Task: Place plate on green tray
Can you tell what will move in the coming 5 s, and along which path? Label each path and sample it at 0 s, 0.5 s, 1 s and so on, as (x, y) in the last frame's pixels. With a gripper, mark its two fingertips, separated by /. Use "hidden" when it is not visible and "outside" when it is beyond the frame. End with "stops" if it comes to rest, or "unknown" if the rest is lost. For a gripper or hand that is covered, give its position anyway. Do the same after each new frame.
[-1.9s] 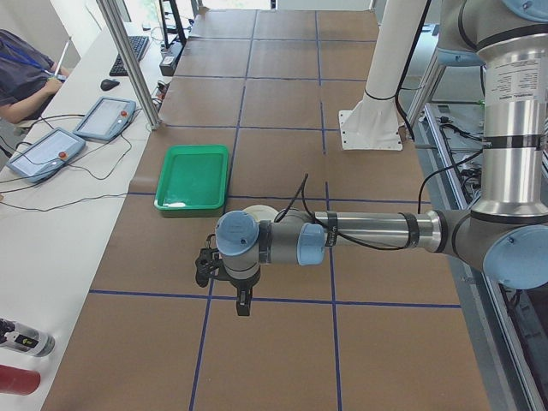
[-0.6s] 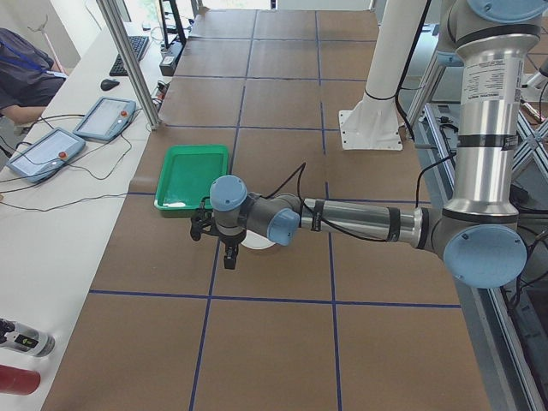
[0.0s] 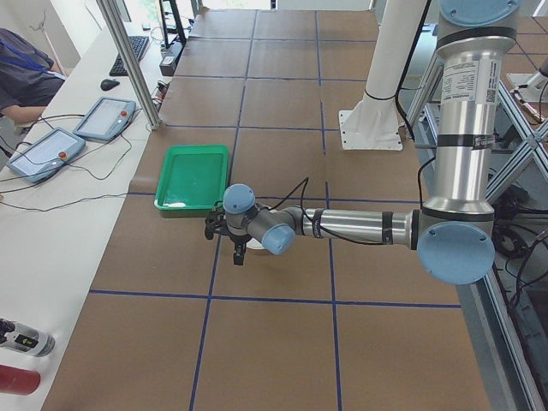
white plate with yellow spoon: (259, 227) (259, 227) (259, 227) (259, 227) (259, 227) (259, 227) (260, 222) (262, 212) (252, 198) (231, 181) (211, 174)
black robot gripper: (238, 265)/(239, 259) (240, 264)/(241, 257) (242, 263)/(243, 256) (244, 261)/(245, 254) (244, 258)/(245, 252) (245, 254)/(246, 250) (245, 250)/(246, 246) (246, 244)/(247, 241) (235, 229)/(236, 226) (214, 207)/(215, 205) (204, 196)/(205, 193)

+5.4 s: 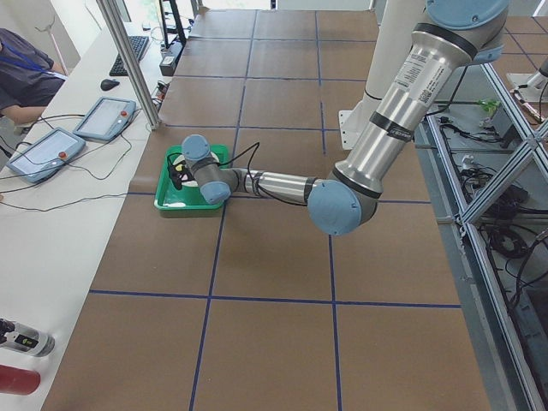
black robot gripper: (196, 187)/(197, 184) (197, 187)/(198, 184) (199, 187)/(199, 183) (200, 186)/(201, 182) (204, 182)/(204, 177) (208, 178)/(207, 172) (206, 196)/(207, 191) (203, 223)/(204, 218) (207, 257)/(209, 252) (232, 300)/(234, 294) (246, 312)/(247, 306)

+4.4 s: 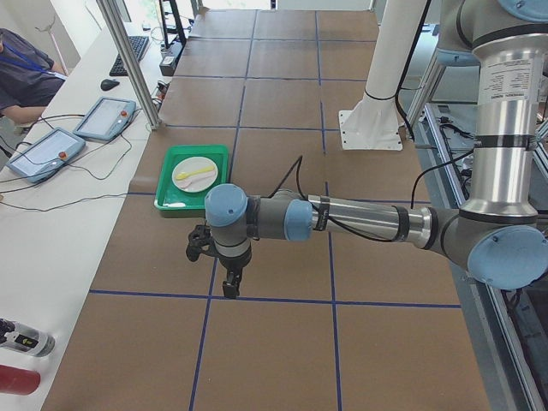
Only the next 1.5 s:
black robot gripper: (230, 298)/(232, 292) (244, 310)/(245, 304) (249, 315)/(250, 309) (250, 316)/(251, 310)

